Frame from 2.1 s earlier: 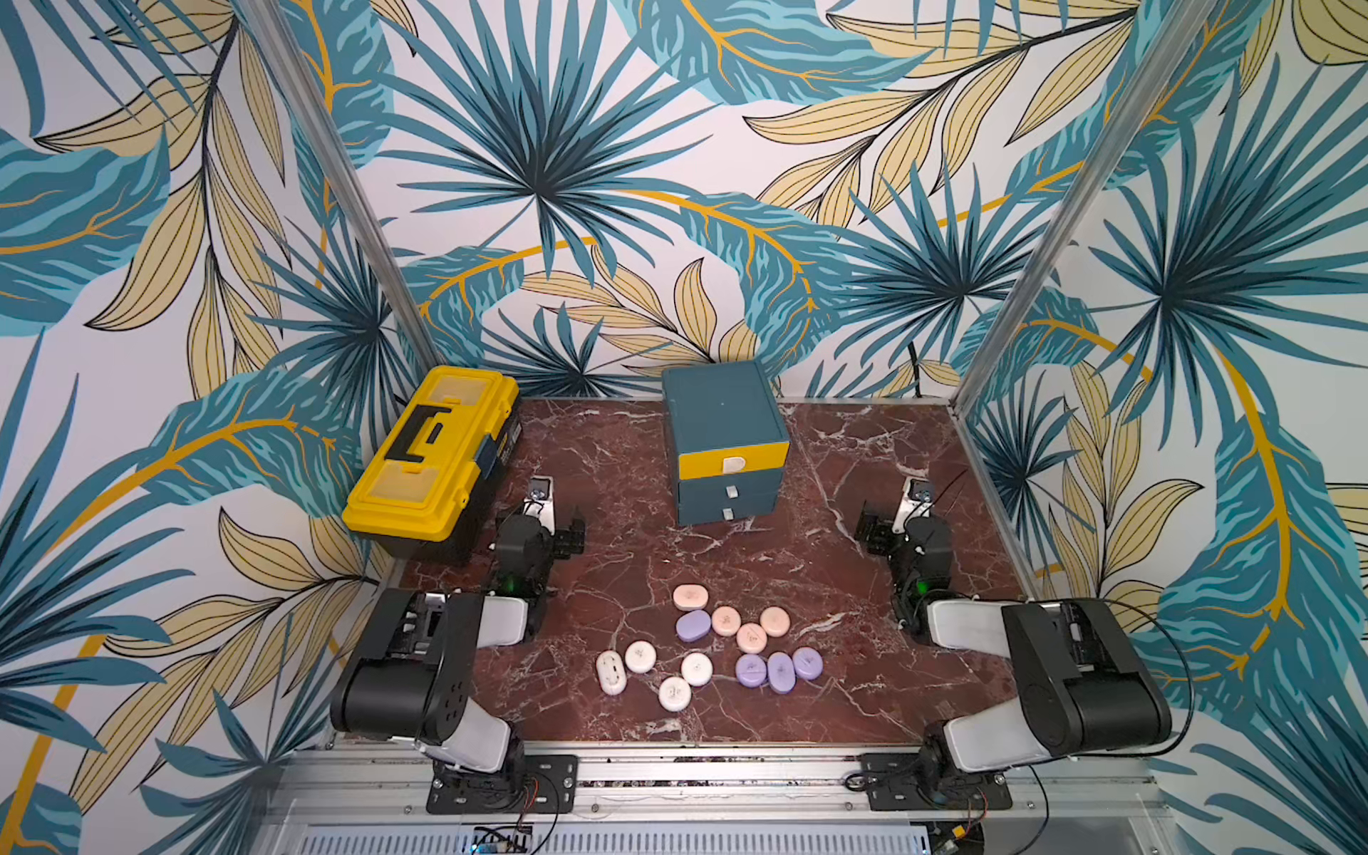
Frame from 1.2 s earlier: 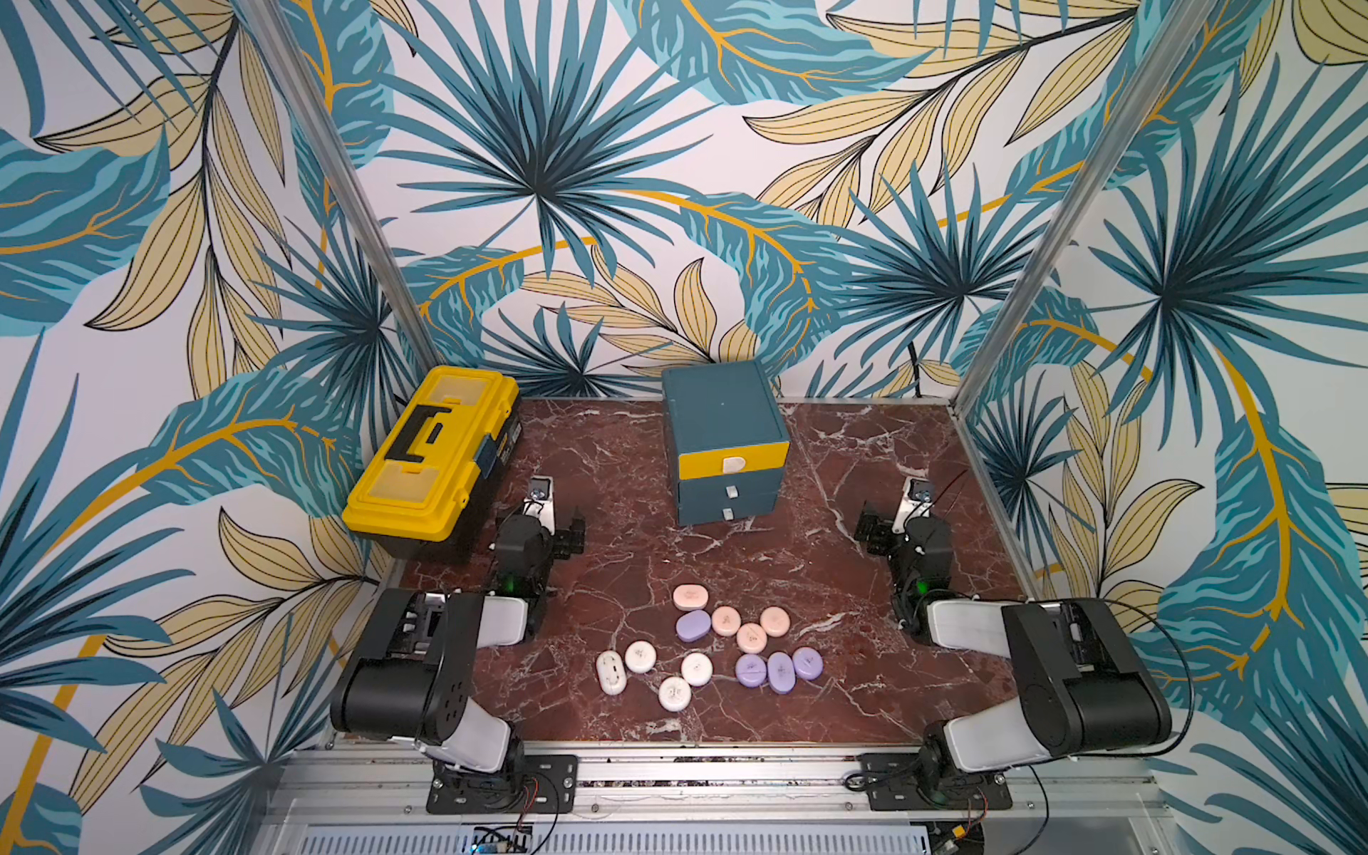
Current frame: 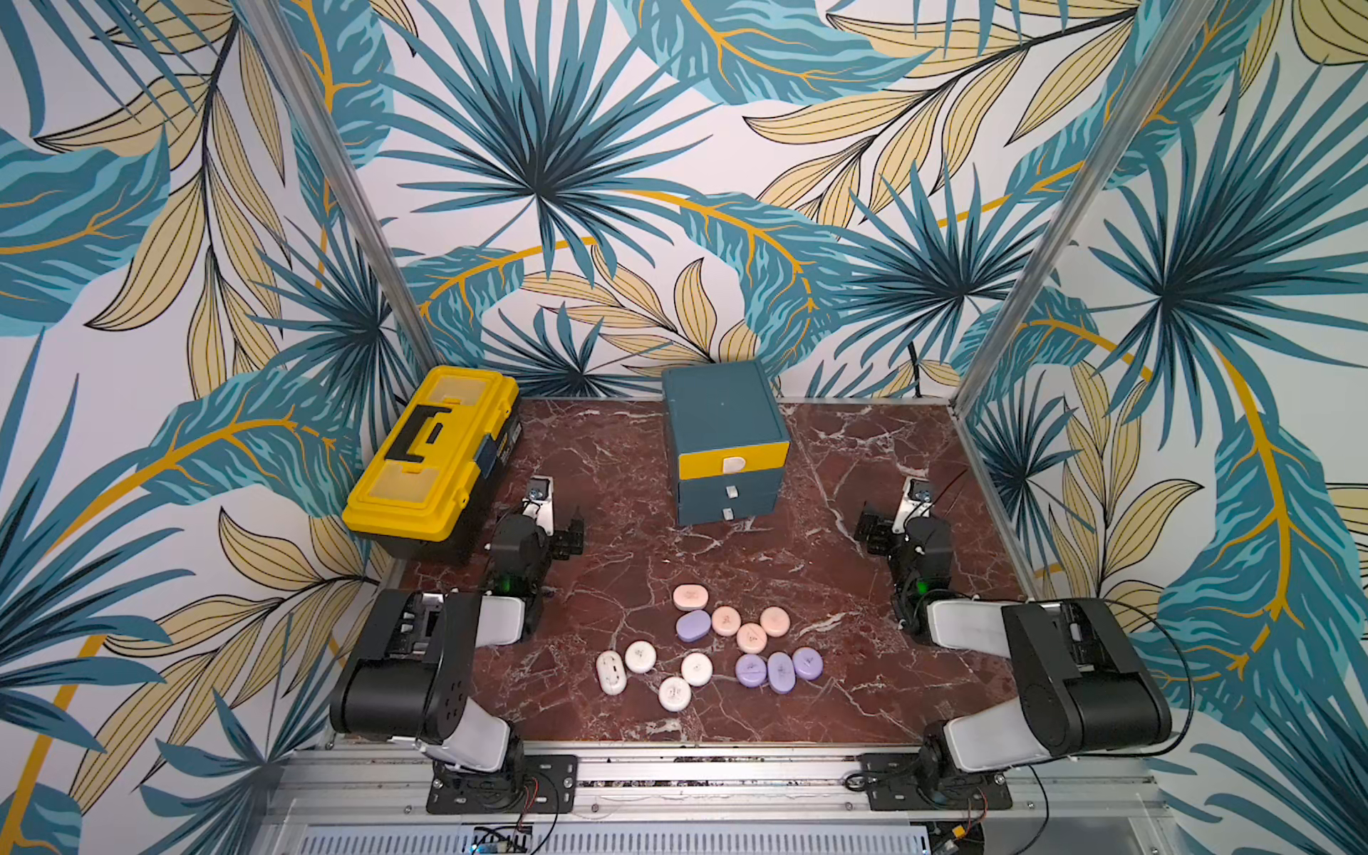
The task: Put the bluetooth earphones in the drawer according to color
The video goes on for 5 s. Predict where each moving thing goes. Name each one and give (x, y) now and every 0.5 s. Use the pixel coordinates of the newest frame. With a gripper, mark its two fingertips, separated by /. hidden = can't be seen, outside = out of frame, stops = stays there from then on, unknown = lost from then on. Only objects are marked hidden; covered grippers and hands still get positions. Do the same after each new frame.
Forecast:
robot's left gripper: (525, 505)/(575, 510) (515, 426)/(563, 427) (621, 469)/(655, 467) (651, 454)/(668, 449) (675, 416)/(698, 407) (689, 405)/(713, 397) (657, 406)/(689, 399) (658, 430)/(690, 426) (661, 422)/(692, 417) stops
robot's right gripper: (868, 503)/(921, 512) (892, 415)/(950, 429) (797, 461)/(843, 472) (795, 442)/(830, 456) (765, 404)/(800, 420) (746, 415)/(778, 428) (746, 418)/(777, 430) (734, 433)/(765, 443) (732, 433)/(765, 444) (738, 415)/(770, 427) (739, 402)/(774, 415)

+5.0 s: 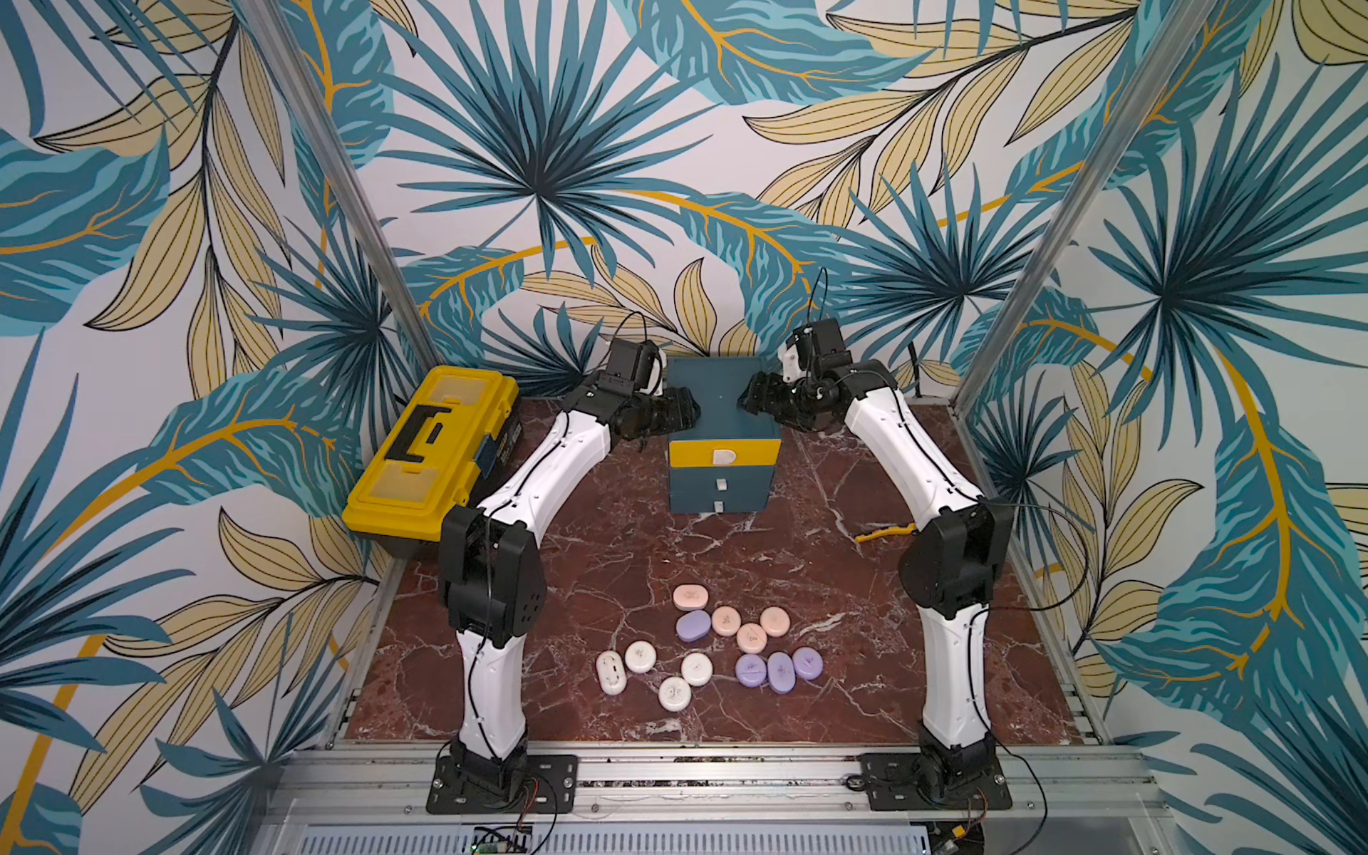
yellow drawer: (722, 436) (727, 438) (727, 438) (727, 438) (727, 438) (727, 438) (727, 438) (727, 439) (731, 446) (737, 461) (745, 476)
robot's left gripper: (670, 419)/(701, 412) (661, 404)/(698, 399) (584, 452)/(628, 448) (615, 430)/(655, 425) (655, 413)/(690, 406) (672, 426)/(706, 420) stops
robot's right gripper: (739, 402)/(774, 415) (787, 356)/(833, 369) (776, 484)/(820, 487) (725, 452)/(769, 457) (716, 448)/(761, 452) (715, 452)/(756, 455) (716, 454)/(745, 456) (719, 455)/(741, 456) (722, 464)/(745, 464) (737, 484)/(760, 484) (747, 502)/(771, 500)

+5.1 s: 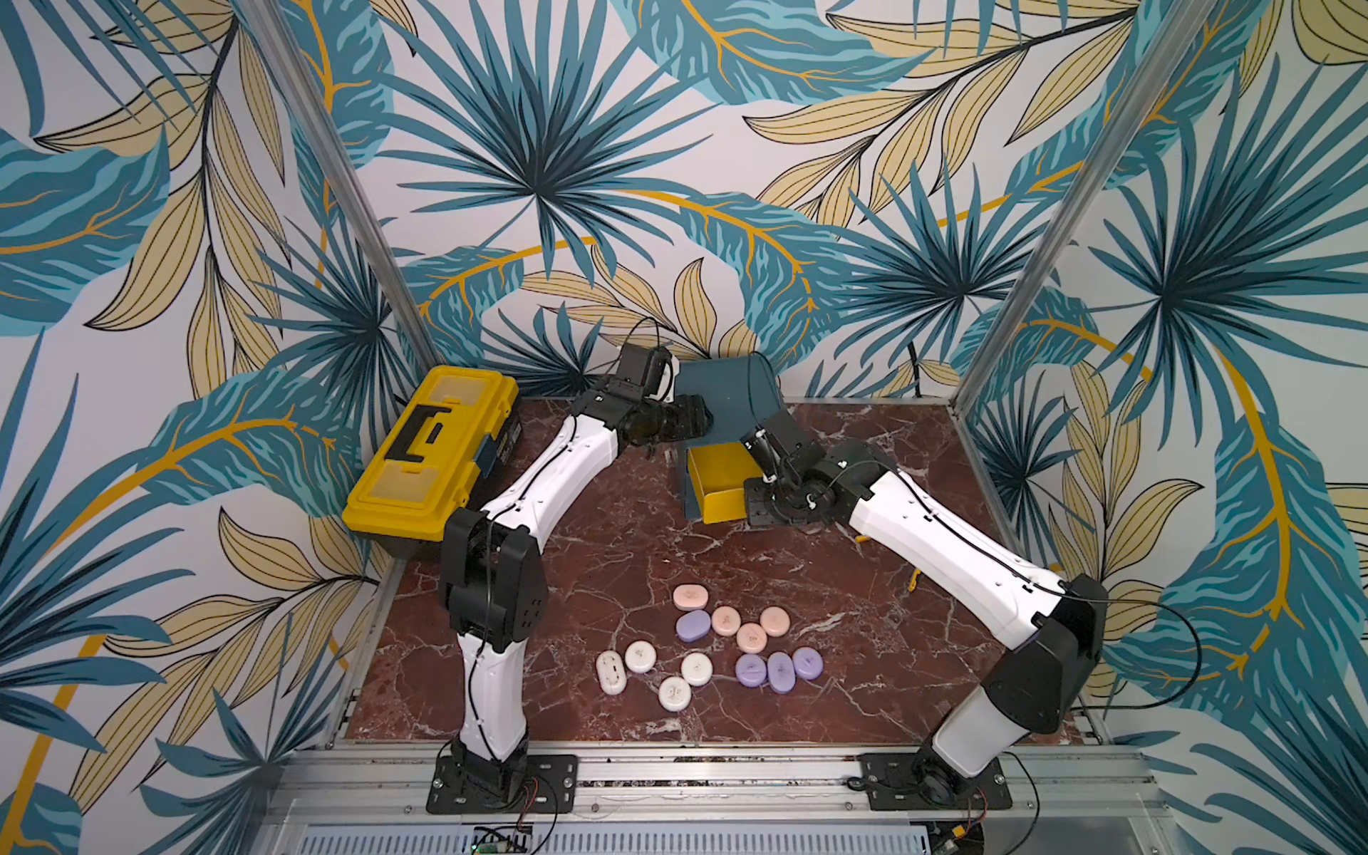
robot's left gripper: (679, 426)/(713, 420) (679, 425)/(713, 419) (679, 425)/(713, 419) (676, 425)/(713, 419) (609, 408)/(656, 399) (555, 531)/(599, 524) (549, 562)/(596, 554) stops
robot's right gripper: (751, 507)/(775, 505) (755, 520)/(779, 518) (751, 516)/(795, 513) (788, 520)/(837, 519) (832, 605)/(884, 605) (822, 660)/(866, 665) (784, 657)/(832, 661) (783, 654)/(830, 658) (802, 654)/(845, 661) (789, 659)/(834, 666) (791, 660)/(835, 665)

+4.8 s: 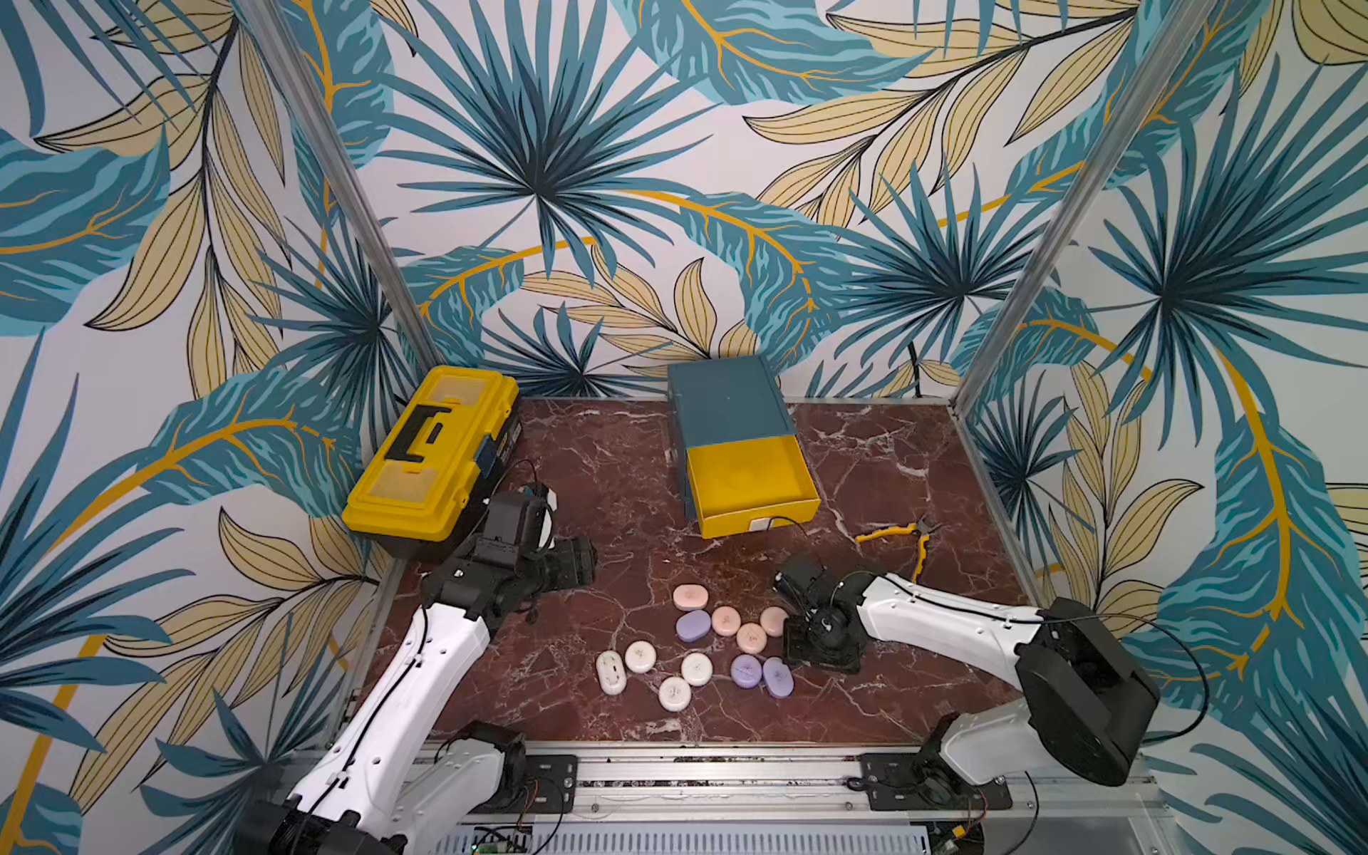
round purple earphone case: hidden hidden (812, 650) hidden hidden hidden hidden hidden (727, 474) stops
robot's right gripper: (790, 659)/(831, 665) (792, 655)/(834, 659) (795, 653)/(828, 655) (803, 644)/(835, 647) (820, 614)/(854, 617) (776, 510)/(810, 510) (716, 466)/(748, 463) (713, 474)/(742, 470) (709, 476)/(744, 472) (710, 453)/(752, 449) (785, 519)/(834, 512)

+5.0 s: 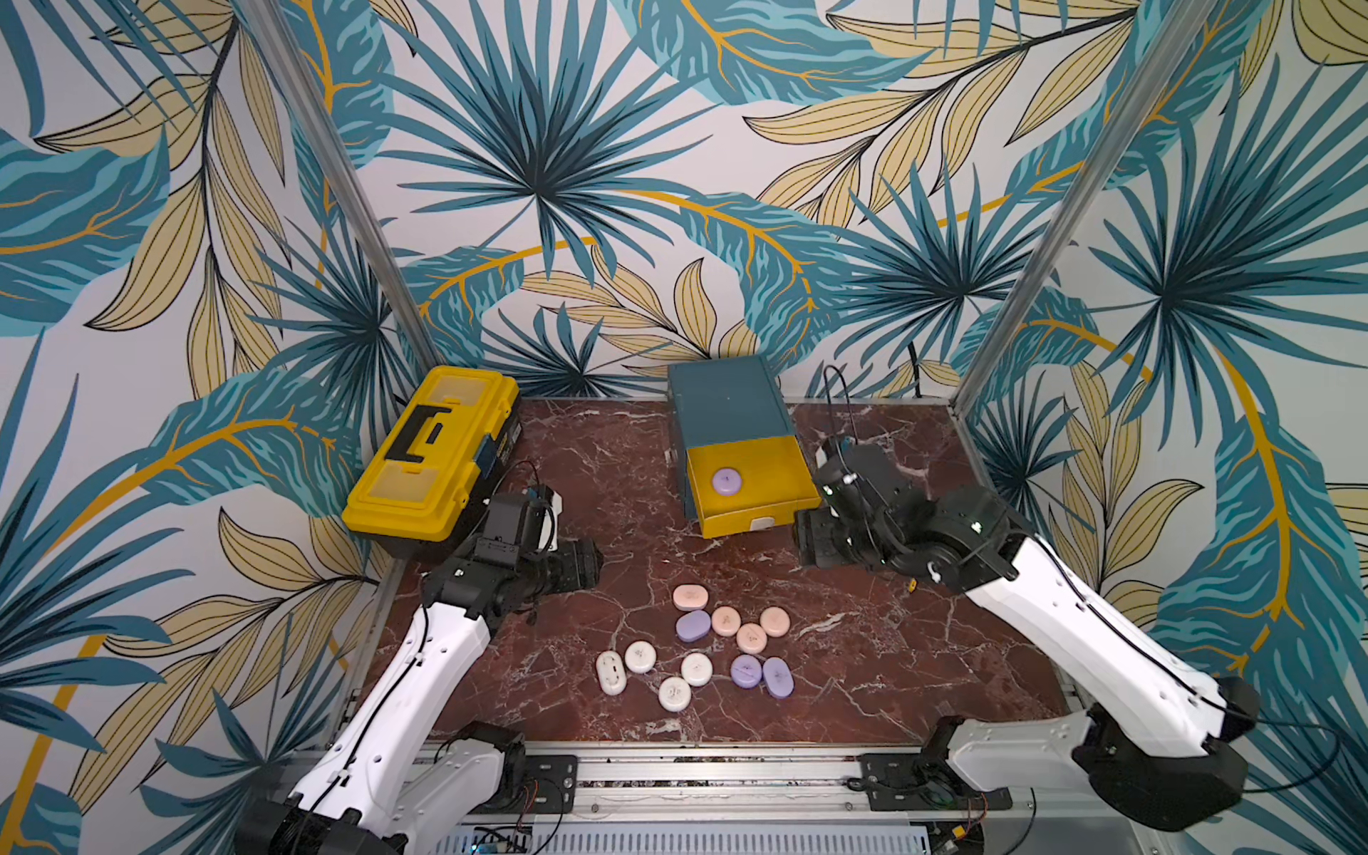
robot's right gripper: (793, 531)/(842, 524) (800, 636)/(846, 628) (759, 661)/(802, 651) (761, 677)/(801, 667) (766, 681)/(802, 673) (771, 685)/(799, 678) (779, 654)/(805, 647) (758, 548)/(786, 540) (724, 468)/(750, 463) (710, 469)/(734, 465) (700, 471)/(729, 467)

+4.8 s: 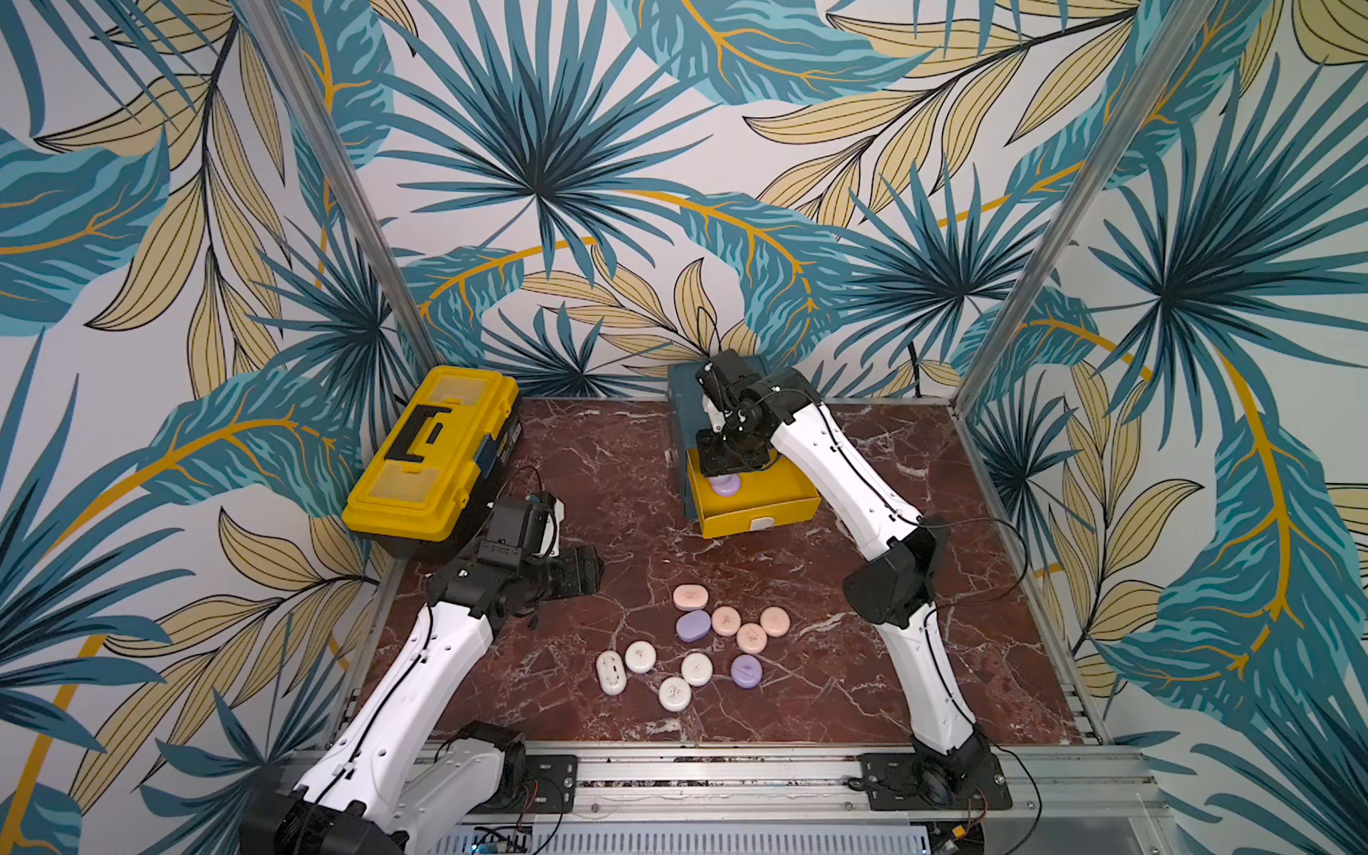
robot's right gripper: (702, 469)/(727, 466) (701, 470)/(734, 465) (717, 467)/(750, 461) (773, 567)/(811, 553) (755, 671)/(797, 658) (723, 682)/(764, 670) (723, 686)/(764, 675) (723, 687)/(765, 675) (723, 684)/(766, 674) (726, 678)/(762, 668) (732, 674)/(761, 665)

